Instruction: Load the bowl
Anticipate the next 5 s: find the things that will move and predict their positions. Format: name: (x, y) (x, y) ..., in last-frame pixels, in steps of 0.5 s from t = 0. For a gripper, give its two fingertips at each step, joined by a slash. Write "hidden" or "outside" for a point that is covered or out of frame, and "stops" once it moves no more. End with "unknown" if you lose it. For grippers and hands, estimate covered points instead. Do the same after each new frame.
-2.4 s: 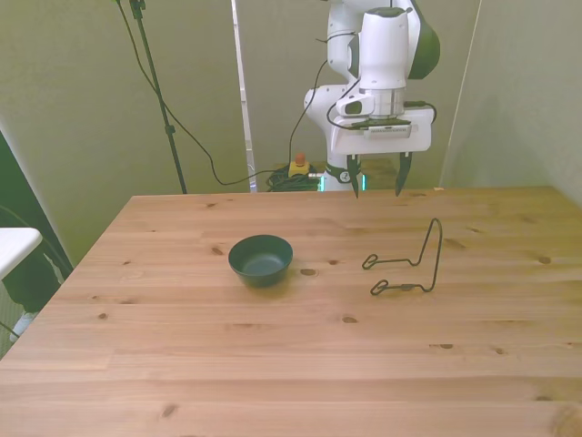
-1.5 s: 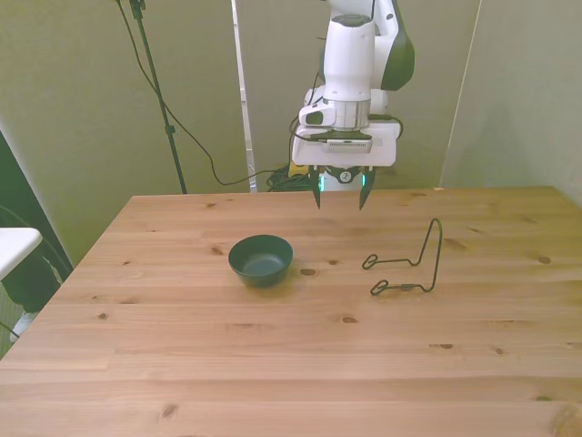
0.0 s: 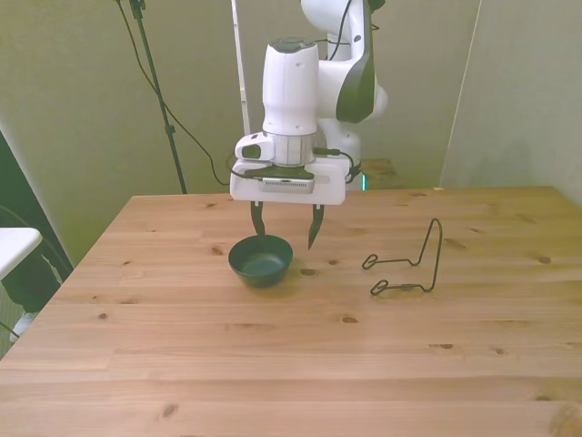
dark green bowl: (260, 260) (260, 260) (260, 260) (260, 260) (260, 260) (260, 260) (260, 261) (259, 262) (271, 254) (300, 231) (331, 208)
gripper: (267, 241)/(308, 243) (243, 238)/(284, 243) (263, 247)/(304, 250) (263, 253)/(303, 255) (268, 258)/(308, 260) (270, 258)/(309, 261) (278, 258)/(300, 259) (288, 258)/(292, 259) (307, 248)/(307, 248) (326, 209)/(326, 209) (354, 183)/(354, 183)

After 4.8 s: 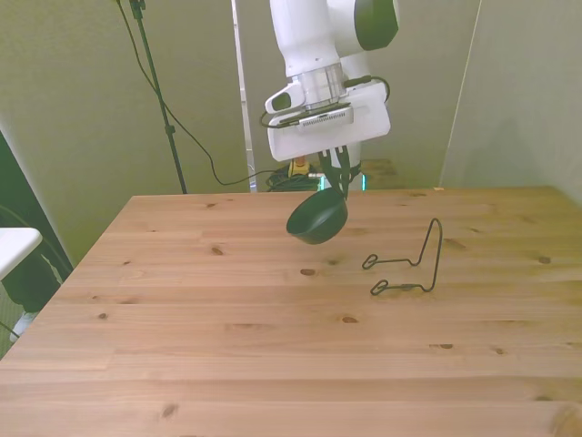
dark green bowl: (317, 217) (348, 201) (372, 202) (386, 214) (396, 226) (405, 239) (402, 246) (396, 252) stops
black wire rack: (407, 262) (407, 262) (407, 262) (408, 262) (408, 262) (409, 262) (403, 261) (396, 260) stops
gripper: (344, 194)/(344, 194) (374, 171)/(374, 171) (386, 166)/(386, 166) (398, 186)/(398, 186) (410, 193)/(410, 193) (418, 209)/(418, 209) (416, 219)/(416, 219) (410, 226)/(410, 226) (410, 226)/(410, 226) (403, 230)/(410, 225) (390, 220)/(414, 203)

